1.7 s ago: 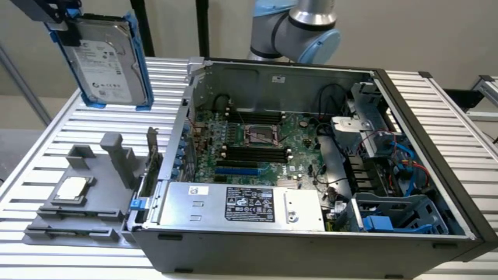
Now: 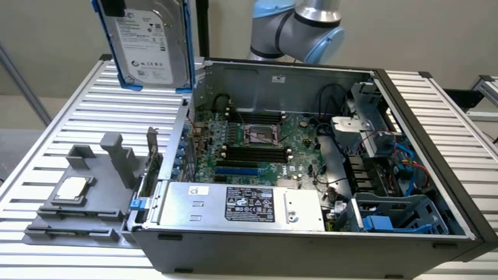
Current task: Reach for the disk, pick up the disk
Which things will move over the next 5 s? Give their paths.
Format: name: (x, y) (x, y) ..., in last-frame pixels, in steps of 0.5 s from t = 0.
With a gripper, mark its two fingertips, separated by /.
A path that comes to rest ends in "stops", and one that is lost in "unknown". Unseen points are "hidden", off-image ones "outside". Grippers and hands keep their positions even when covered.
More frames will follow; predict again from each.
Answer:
hard disk in blue caddy: (149, 40) (163, 43) (180, 47) (197, 50) (215, 54) (234, 59) (254, 64) (274, 68) (293, 73) (314, 78) (335, 83)
black robot gripper: (114, 16)/(117, 11) (131, 19)/(133, 14) (150, 23)/(151, 19) (168, 28)/(169, 23) (187, 33)/(188, 28) (206, 38)/(207, 34) (227, 44)/(227, 39) (248, 50)/(248, 45) (269, 55)/(268, 50) (291, 61)/(290, 55) (313, 66)/(312, 61)

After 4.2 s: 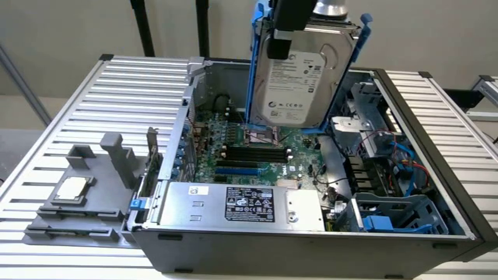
hard disk in blue caddy: (301, 75) (322, 80) (343, 85) (365, 90) (386, 96) (406, 103) (424, 113) (438, 121) (458, 132) (466, 136) (470, 138)
black robot gripper: (277, 58)/(276, 52) (300, 63)/(298, 57) (322, 68)/(320, 63) (345, 74)/(343, 68) (367, 80)/(365, 75) (389, 89)/(386, 83) (410, 100)/(406, 94) (426, 109)/(422, 103) (451, 121)/(446, 115) (460, 125)/(456, 119) (465, 128)/(461, 121)

